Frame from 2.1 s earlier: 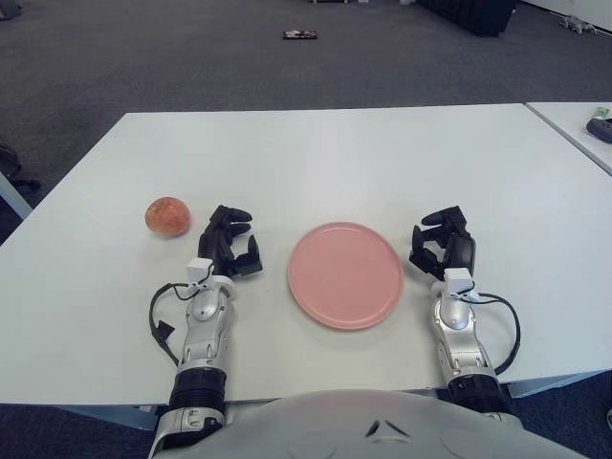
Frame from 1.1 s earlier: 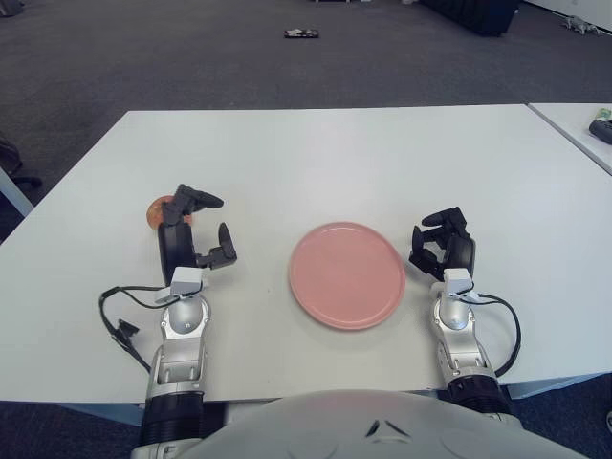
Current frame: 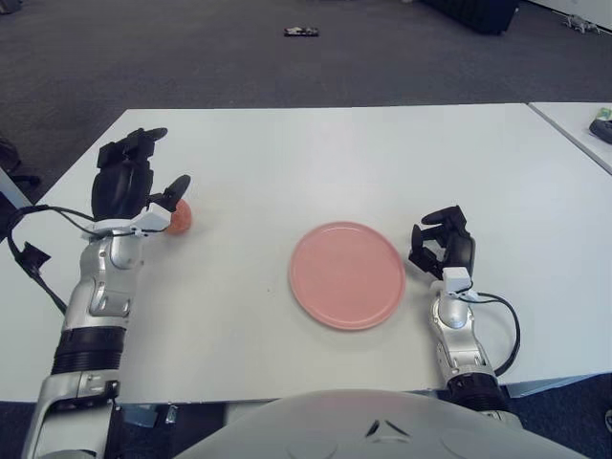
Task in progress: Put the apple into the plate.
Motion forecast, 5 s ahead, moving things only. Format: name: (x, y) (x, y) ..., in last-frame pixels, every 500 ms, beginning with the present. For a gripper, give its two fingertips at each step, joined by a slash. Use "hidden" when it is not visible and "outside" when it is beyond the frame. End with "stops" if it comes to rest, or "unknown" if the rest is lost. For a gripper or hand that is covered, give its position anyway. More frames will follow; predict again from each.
red apple: (168, 216) (168, 216) (168, 216) (168, 216) (168, 214) (168, 211) (171, 207) (175, 205) (178, 203) stops
left gripper: (188, 177)/(166, 131) (192, 196)/(161, 136) (190, 217)/(173, 156) (185, 230)/(178, 168) (181, 237)/(176, 175) (181, 231)/(170, 172) (187, 225)/(176, 167) (194, 222)/(187, 168) (200, 220)/(198, 173) (203, 219)/(204, 181) (197, 222)/(204, 188)

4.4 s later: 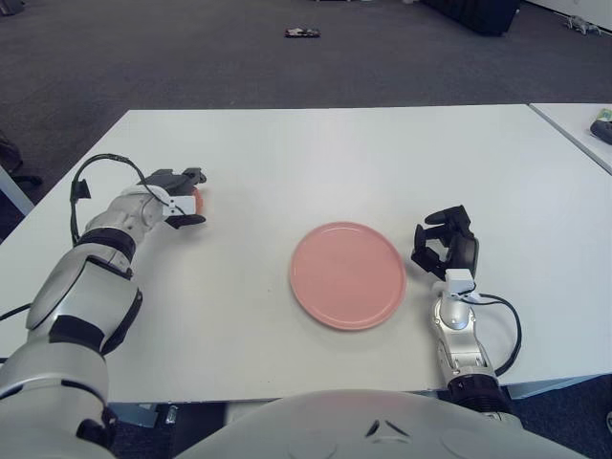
red apple: (181, 202) (179, 201) (178, 201) (176, 201) (173, 202) (173, 202) (182, 198) (194, 194) (205, 189) (236, 196) (271, 205)
left gripper: (205, 219)/(205, 180) (199, 221)/(204, 186) (192, 223)/(203, 193) (188, 223)/(200, 195) (186, 224)/(199, 198) (185, 224)/(199, 200) (195, 218)/(205, 193) (207, 211)/(213, 186) (219, 203)/(221, 178) (246, 213)/(245, 192) (278, 226)/(273, 211)

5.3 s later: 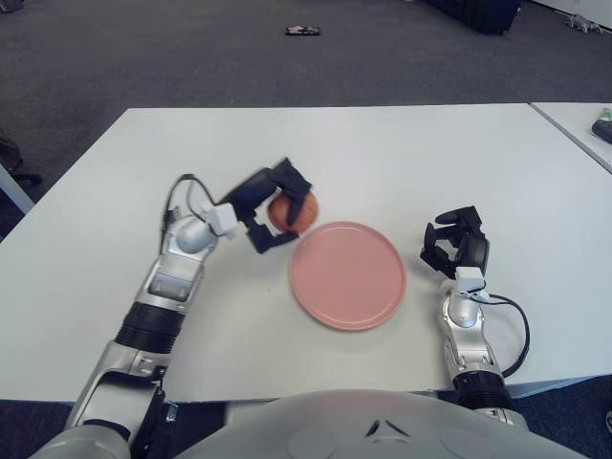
red apple: (293, 210) (312, 238) (332, 265) (342, 271) (344, 269) (344, 268) (346, 266) (349, 265) stops
pink plate: (347, 275) (347, 275) (347, 275) (349, 273) (351, 270) (351, 270) (352, 267) stops
left gripper: (297, 234)/(290, 223) (313, 263)/(310, 254) (328, 293)/(330, 285) (336, 301)/(339, 296) (337, 300)/(341, 296) (339, 299)/(343, 296) (341, 295)/(346, 292) (350, 298)/(370, 282) (350, 289)/(380, 250) (345, 273)/(379, 211) (326, 235)/(349, 163)

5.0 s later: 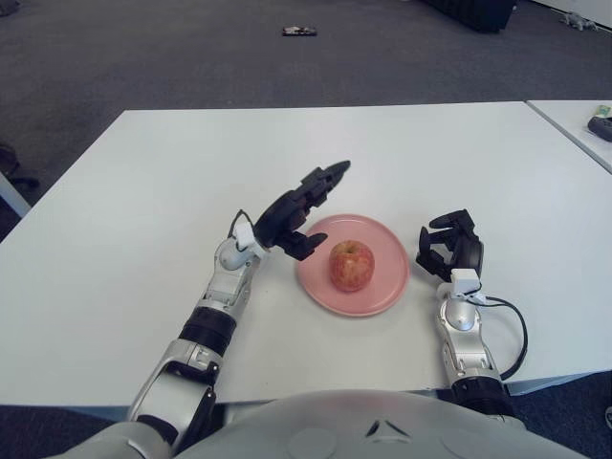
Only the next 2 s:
left gripper: (326, 235)/(349, 163) (293, 192)/(289, 129) (252, 193)/(250, 154) (254, 203)/(254, 178) (254, 210)/(257, 198)

